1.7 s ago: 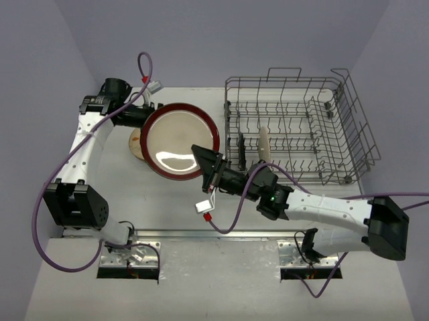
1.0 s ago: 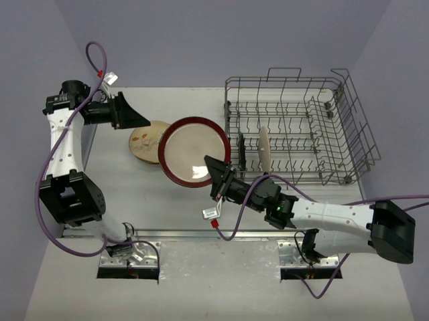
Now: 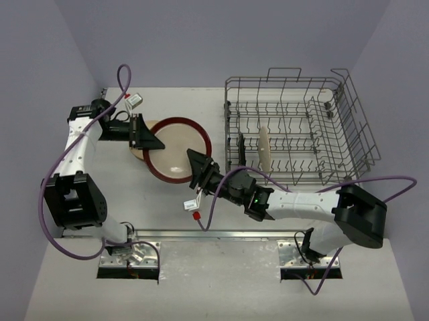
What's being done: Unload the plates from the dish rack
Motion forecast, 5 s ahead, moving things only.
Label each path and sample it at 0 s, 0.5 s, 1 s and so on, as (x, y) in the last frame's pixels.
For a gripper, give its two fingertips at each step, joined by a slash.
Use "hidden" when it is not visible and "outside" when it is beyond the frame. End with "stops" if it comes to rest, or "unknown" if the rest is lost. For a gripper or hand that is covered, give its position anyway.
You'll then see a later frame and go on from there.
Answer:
red-rimmed cream plate: (177, 150) (157, 136) (146, 131) (150, 136) (153, 140) stops
orange woven plate: (264, 149) (264, 149) (264, 149) (264, 149) (264, 149) (264, 149) (264, 149) (265, 150) (267, 144) (251, 113) (230, 123)
robot's left gripper: (164, 145)/(164, 145) (138, 135)/(139, 134) (134, 131)/(136, 130) (143, 137)/(144, 136) (129, 133)/(139, 129) (106, 120)/(121, 119) (139, 121)/(154, 125) (139, 123)/(155, 127) (139, 123)/(158, 128) (138, 117)/(162, 122) (163, 113)/(177, 121)
robot's right gripper: (192, 158)/(188, 151) (217, 139)/(215, 126) (221, 133)/(221, 116) (222, 136)/(222, 119) (225, 136)/(224, 119) (241, 103)/(255, 78) (267, 140)/(289, 129) (264, 152)/(270, 150) (265, 150)/(266, 150) (267, 109)/(268, 109) (241, 135)/(241, 134)

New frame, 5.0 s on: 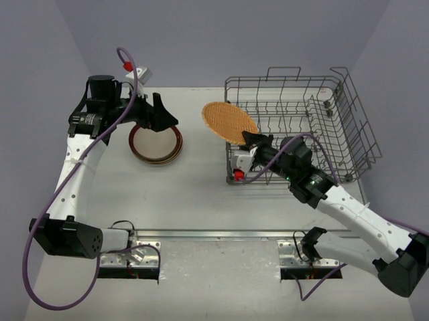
orange woven plate: (230, 123) (216, 144) (208, 158) (199, 161) (184, 143) (160, 132) (154, 134) (156, 138) stops
robot's left gripper: (163, 113)/(177, 121) (173, 128)/(181, 134) (173, 127)/(180, 134) (183, 149)/(186, 152) (181, 152)/(181, 152) (136, 130)/(136, 130) (136, 131)/(136, 131) (142, 142)/(142, 142) (137, 142)/(140, 137) (98, 116)/(109, 112) (83, 115)/(100, 115)
robot's right gripper: (241, 135)/(241, 134) (226, 146)/(226, 146) (225, 159)/(225, 159) (217, 167)/(217, 167) (218, 163)/(214, 158) (227, 146)/(226, 130) (228, 137)/(237, 112) (231, 141)/(241, 116) (231, 140)/(242, 114) (235, 131)/(252, 108) (244, 141)/(263, 133)

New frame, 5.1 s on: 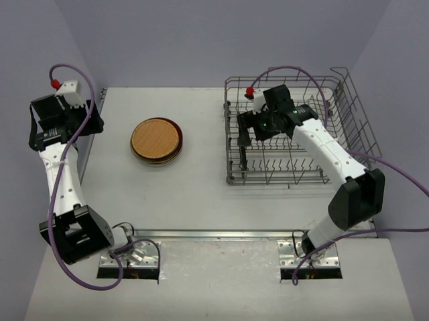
small black plate: (243, 152) (244, 151) (248, 141) (253, 121) (217, 135) (206, 158) (196, 165) (196, 167) (197, 171) (196, 172) (191, 169)
robot's left gripper: (85, 122)/(102, 122) (85, 123)/(103, 122) (84, 123)/(106, 122) (95, 115)/(117, 114) (135, 121)/(146, 125) (156, 142)/(162, 147) (168, 146)/(175, 153) (173, 143)/(178, 150) (173, 138)/(182, 145) (179, 147)/(183, 152) (179, 157)/(181, 160)
robot's right gripper: (240, 143)/(258, 136) (239, 150)/(249, 148) (244, 149)/(244, 149) (258, 120)/(258, 120) (218, 146)/(219, 146) (216, 168)/(216, 168) (205, 171)/(205, 171) (206, 172)/(206, 172) (208, 176)/(207, 176) (208, 179)/(208, 179) (201, 175)/(201, 175)

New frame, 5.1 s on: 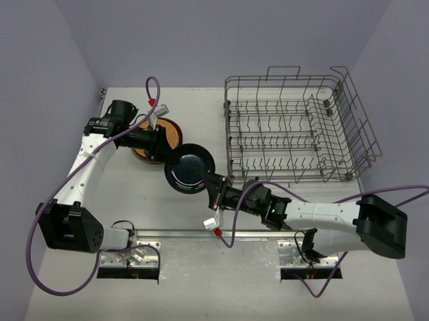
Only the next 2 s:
small black plate: (190, 169) (172, 144) (157, 134) (152, 136) (151, 136)
robot's left gripper: (179, 158)/(180, 160) (165, 143)/(165, 143) (147, 132)/(147, 132) (136, 135)/(148, 131) (123, 113)/(145, 114)
robot's right gripper: (200, 174)/(199, 174) (210, 168)/(203, 159) (226, 147)/(235, 122) (235, 159)/(248, 135) (266, 128)/(290, 119)

